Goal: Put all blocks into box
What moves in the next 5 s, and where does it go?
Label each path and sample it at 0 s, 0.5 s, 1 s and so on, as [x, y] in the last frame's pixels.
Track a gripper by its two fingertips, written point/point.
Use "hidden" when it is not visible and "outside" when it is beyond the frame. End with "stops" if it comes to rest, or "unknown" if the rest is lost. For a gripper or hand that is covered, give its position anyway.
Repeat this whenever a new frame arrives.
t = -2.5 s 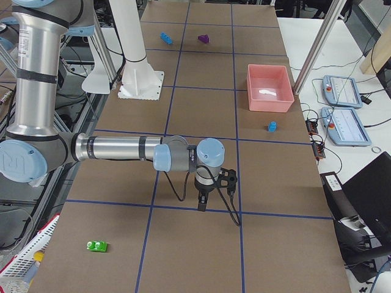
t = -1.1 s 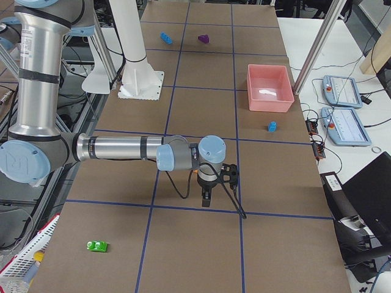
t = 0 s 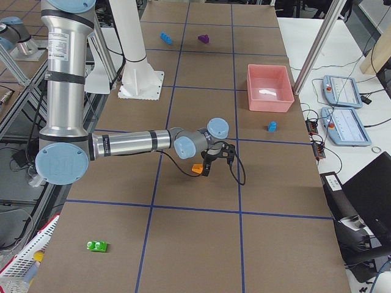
orange block: [197, 168] [197, 168] [197, 168] [202, 163] [221, 142] [239, 120] [256, 101] [267, 89] hidden hidden hidden
robot's left gripper: outside/[216, 2] outside/[216, 2] outside/[217, 2] outside/[217, 2] [218, 3]/[217, 7] [215, 15]/[213, 19] [209, 28]/[204, 33] [210, 31]/[203, 36] [211, 33]/[203, 37] [210, 35]/[202, 40] [208, 37]/[202, 41]
robot's right gripper: [207, 158]/[204, 174] [205, 160]/[202, 175] [203, 162]/[200, 177] [202, 164]/[199, 174] [212, 152]/[210, 157] [240, 120]/[239, 125] [261, 94]/[260, 98] [268, 86]/[268, 90] [267, 87]/[266, 91] [268, 84]/[267, 93] [277, 85]/[275, 96]

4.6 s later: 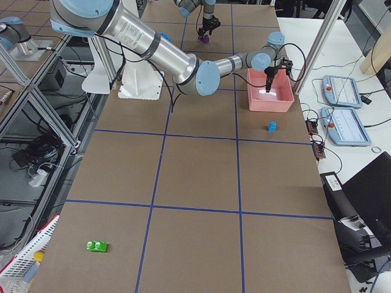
purple block: [203, 38] [206, 38] [209, 38] [221, 41] [235, 45] [246, 57] [257, 71] [264, 80] stops
small blue block: [272, 126] [272, 126] [272, 126] [272, 126] [272, 126] [276, 124] [280, 122] [290, 107] [285, 95] [274, 88] [266, 84]
robot's left gripper: [210, 36]/[202, 40] [208, 38]/[203, 41] [210, 38]/[208, 40] [225, 39]/[224, 41] [239, 43]/[238, 46] [256, 53]/[256, 55] [268, 59]/[269, 62] [269, 53]/[270, 60] [252, 42]/[252, 49] [221, 32]/[217, 38] [194, 29]/[188, 35]
robot's right gripper: [269, 83]/[267, 93] [278, 86]/[276, 97] [279, 100]/[278, 111] [278, 116]/[278, 127] [274, 121]/[274, 132] [271, 122]/[271, 133] [272, 125]/[272, 129] [288, 108]/[288, 112] [283, 84]/[282, 88] [268, 85]/[267, 88] [267, 82]/[266, 87]

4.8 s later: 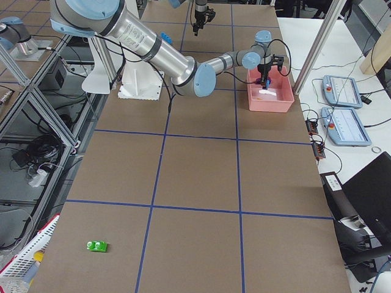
small blue block: [266, 83] [265, 87] [264, 91] [263, 94] hidden hidden [263, 94] stops
long blue block: [166, 38] [166, 38] [166, 38] [166, 39] [166, 39] [169, 38] [175, 37] [195, 38] [222, 44] [249, 50] [262, 60]
robot's left gripper: [201, 30]/[195, 36] [183, 29]/[176, 35] [172, 32]/[164, 36] [170, 35]/[161, 39] [170, 37]/[162, 41] [167, 38]/[164, 39] [172, 36]/[169, 37] [195, 40]/[193, 41] [221, 44]/[220, 46] [248, 50]/[249, 52] [268, 54]/[270, 56]
robot's right gripper: [266, 84]/[265, 88] [274, 71]/[272, 82] [282, 66]/[279, 79] [284, 81]/[281, 95] [273, 98]/[271, 114] [270, 103]/[267, 119] [247, 126]/[244, 143] [215, 163]/[213, 181] [179, 193]/[176, 213] [145, 212]/[139, 233] [122, 229]/[114, 251]

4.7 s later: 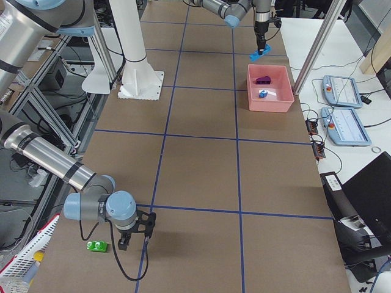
long blue block: [260, 53] [264, 65] [269, 78] [271, 84] stops
green block: [97, 246] [98, 246] [99, 246] [100, 247] [103, 246] [112, 238] [129, 223] [181, 178] [233, 133] [264, 102] [265, 92]
robot's left gripper: [258, 53]/[259, 55] [273, 55]/[275, 57] [277, 57]/[279, 60] [276, 54]/[280, 60] [276, 54]/[281, 60] [276, 53]/[281, 59] [276, 53]/[280, 60] [273, 45]/[274, 53] [271, 25]/[269, 31] [264, 3]/[260, 9] outside/[246, 2]
robot's right gripper: [135, 221]/[128, 243] [115, 231]/[106, 253] [103, 232]/[92, 254] [102, 235]/[92, 256] [103, 237]/[94, 256] [102, 241]/[96, 252] [129, 221]/[127, 229] [207, 183]/[207, 190] [254, 130]/[254, 136] [268, 93]/[268, 98] [270, 81]/[269, 86]

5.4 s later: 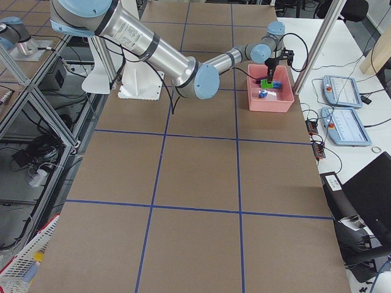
green block: [267, 84] hidden hidden hidden [263, 97] stops
robot's left gripper: outside/[240, 1] outside/[236, 1] outside outside outside outside stops
robot's right gripper: [269, 78]/[269, 84] [273, 81]/[270, 94] [261, 121]/[259, 139] [237, 166]/[238, 188] [223, 185]/[224, 208] [213, 183]/[215, 205] [210, 185]/[212, 206] [210, 184]/[211, 205] [210, 181]/[212, 202] stops

